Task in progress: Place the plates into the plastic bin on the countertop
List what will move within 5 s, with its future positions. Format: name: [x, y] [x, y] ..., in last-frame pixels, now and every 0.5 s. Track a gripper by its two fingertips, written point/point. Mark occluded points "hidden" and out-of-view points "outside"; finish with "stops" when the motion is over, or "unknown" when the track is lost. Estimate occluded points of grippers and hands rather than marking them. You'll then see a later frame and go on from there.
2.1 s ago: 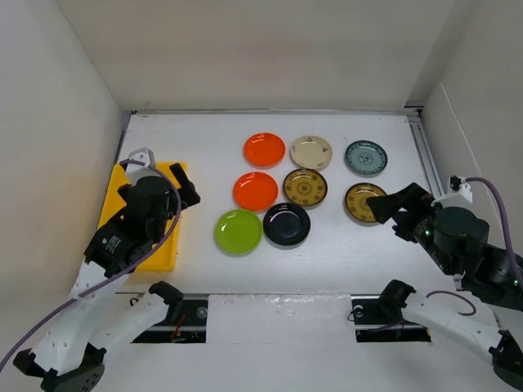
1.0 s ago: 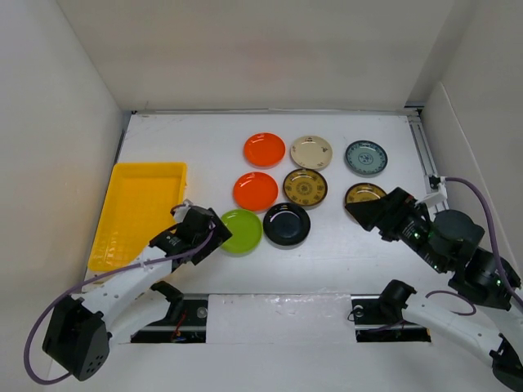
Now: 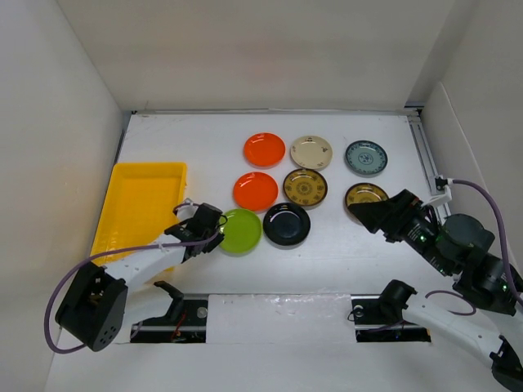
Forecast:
green plate: [239, 230] [226, 198] [196, 178] [150, 180] [158, 191] hidden [157, 196] [157, 196] [157, 196] [157, 196] hidden
orange plate: [256, 191] [256, 190] [257, 189] [257, 189] [257, 189] [257, 189] [257, 189] [257, 188] [199, 163] [158, 170] [157, 190]
robot's left gripper: [217, 239]/[217, 238] [211, 224]/[211, 224] [168, 173]/[168, 173] [137, 190]/[137, 190] [133, 200]/[145, 175] [217, 174]/[240, 160] [231, 199]/[250, 187] [240, 194]/[240, 194] [199, 156]/[199, 156] [137, 187]/[137, 187] [137, 192]/[152, 167]
robot's right gripper: [350, 202]/[365, 209] [352, 202]/[367, 209] [346, 200]/[362, 206] [336, 197]/[353, 202] [336, 198]/[352, 202] [341, 196]/[357, 200] [344, 201]/[358, 203] [346, 203]/[359, 204] [348, 203]/[360, 205] [348, 204]/[361, 205] [352, 206]/[364, 205]

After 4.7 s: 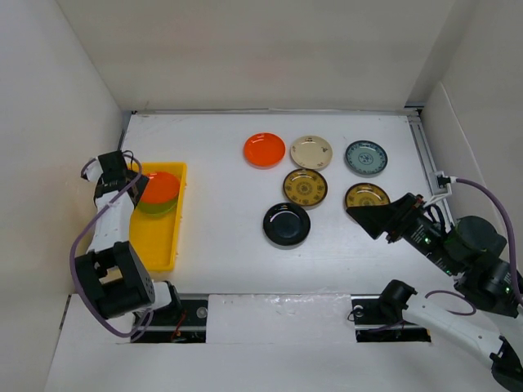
black plate: [287, 224] [287, 224] [287, 224] [287, 224] [275, 219] [210, 202] [157, 191] stops
yellow patterned plate: [306, 187] [306, 187] [306, 187] [306, 187] [306, 187] [306, 187] [306, 187] [306, 187] [306, 187] [308, 187] [223, 167]
robot's left gripper: [136, 196]/[142, 184] [191, 171]/[212, 154] [254, 224]/[277, 219] [263, 225]/[273, 223] [253, 215]/[253, 215] [149, 179]/[149, 179] [140, 199]/[140, 197] [165, 169]/[183, 148] [264, 192]/[285, 182] [288, 192]/[293, 190] [261, 181]/[261, 181]
robot's right gripper: [348, 205]/[361, 205] [355, 204]/[367, 204] [356, 205]/[369, 206] [358, 205]/[370, 206] [358, 206]/[371, 206] [359, 206]/[371, 206] [356, 207]/[369, 206] [355, 206]/[369, 205] [355, 202]/[369, 204] [356, 197]/[369, 201] [356, 197]/[369, 201]

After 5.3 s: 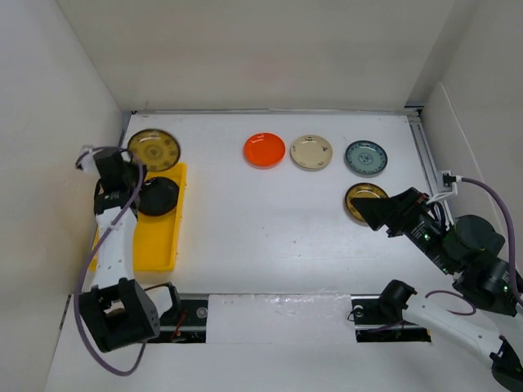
yellow patterned plate: [154, 150] [150, 197] [157, 196] hidden [157, 196] [157, 196] [157, 196] [157, 196] hidden hidden hidden
orange plate: [265, 149] [265, 149] [265, 149] [265, 149] [265, 149] [255, 142] [196, 151] [154, 192] stops
robot's left gripper: [143, 166]/[143, 166] [133, 216]/[141, 195] [194, 181]/[214, 164] [242, 177]/[261, 163] [248, 159]/[257, 150] [244, 154]/[244, 154] [146, 164]/[146, 164] [135, 213]/[144, 189] [212, 176]/[233, 161] [271, 169]/[292, 158] [292, 157]/[304, 149]
robot's right gripper: [352, 196]/[366, 199] [347, 196]/[362, 198] [346, 194]/[361, 196] [338, 193]/[354, 196] [338, 193]/[354, 195] [354, 191]/[368, 192] [356, 194]/[370, 193] [351, 197]/[363, 194] [351, 177]/[368, 183] [342, 180]/[358, 193] [351, 187]/[365, 197]

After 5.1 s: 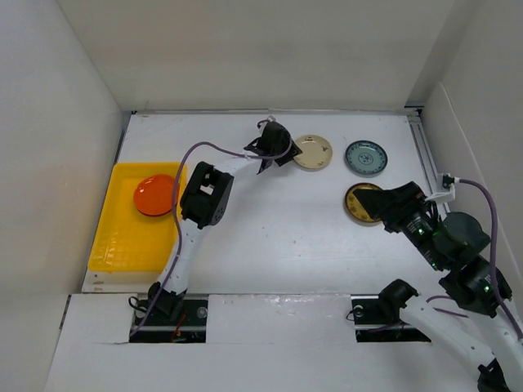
cream plate: [311, 152] [302, 158] [167, 156] [157, 190] [155, 195] stops
yellow patterned plate: [367, 203] [367, 203] [367, 203] [367, 203] [367, 203] [367, 203] [367, 203] [355, 204] [263, 187] [147, 168] [154, 195]
robot's left gripper: [294, 157]/[300, 152] [283, 159]/[283, 159] [141, 177]/[141, 177] [132, 208]/[142, 184] [201, 181]/[223, 166] [294, 213]/[317, 212] [330, 201]/[350, 199] [350, 198]/[350, 198] [252, 167]/[252, 167] [132, 190]/[132, 190] [126, 208]/[138, 182]
robot's right gripper: [356, 187]/[368, 197] [373, 190]/[382, 198] [345, 192]/[357, 198] [344, 187]/[357, 191] [334, 172]/[348, 188] [399, 167]/[405, 186] [394, 175]/[401, 195] [383, 180]/[391, 198] [366, 175]/[376, 194] [364, 163]/[373, 186] [387, 156]/[391, 180]

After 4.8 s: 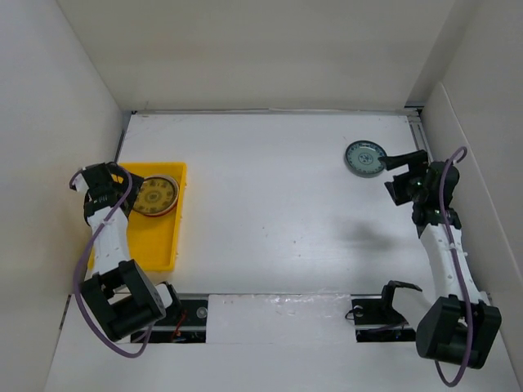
blue patterned plate: [366, 158] [366, 158] [366, 157] [357, 151] [327, 148] [293, 164] [213, 159] [140, 185] [155, 193] stops
robot's left gripper: [127, 208]/[138, 183] [139, 194]/[157, 173] [165, 187]/[185, 171] [170, 187]/[189, 171] [261, 173]/[282, 168] [275, 169]/[280, 168] [201, 163]/[201, 163] [131, 193]/[131, 193] [129, 204]/[144, 180] [133, 205]/[158, 188] [143, 219]/[170, 208]
robot's right gripper: [381, 157]/[386, 181] [391, 167]/[394, 192] [384, 161]/[387, 179] [373, 166]/[373, 166] [344, 160]/[344, 160] [311, 173]/[311, 173] [305, 169]/[319, 182] [294, 182]/[309, 192] [299, 176]/[314, 185] [326, 182]/[347, 184] [364, 201]/[384, 200]

